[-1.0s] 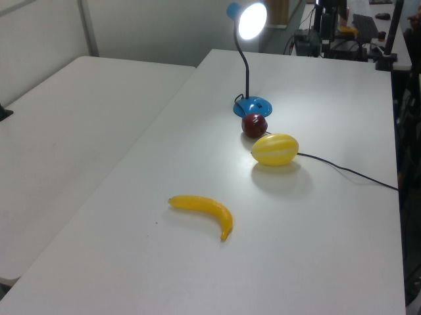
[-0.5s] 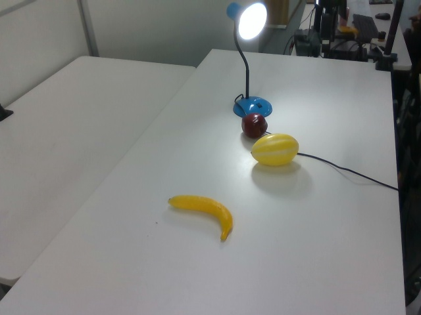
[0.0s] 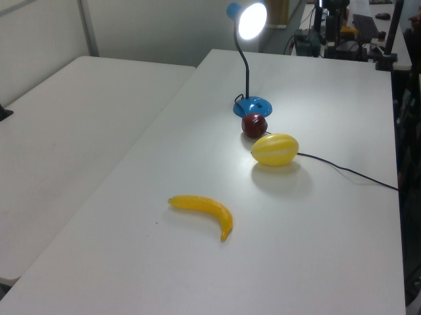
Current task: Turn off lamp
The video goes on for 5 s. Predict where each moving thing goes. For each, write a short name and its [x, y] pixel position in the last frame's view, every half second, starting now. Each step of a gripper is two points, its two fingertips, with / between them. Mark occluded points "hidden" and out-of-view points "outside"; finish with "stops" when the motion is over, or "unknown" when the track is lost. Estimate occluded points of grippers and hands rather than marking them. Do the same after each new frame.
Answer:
gripper: [336, 44]/[332, 54] [332, 50]/[329, 56] [315, 58]/[315, 58] [301, 55]/[301, 55] [281, 76]/[280, 76] [271, 90]/[271, 90] [264, 97]/[263, 97] [261, 104]/[261, 104] [262, 106]/[262, 106] [263, 107]/[262, 107] [263, 104]/[263, 104]

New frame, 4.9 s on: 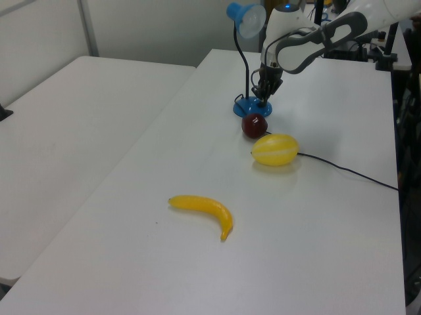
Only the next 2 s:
gripper: [263, 106]/[262, 106] [278, 86]/[278, 87] [304, 79]/[303, 79] [320, 73]/[313, 81] [333, 60]/[324, 71]

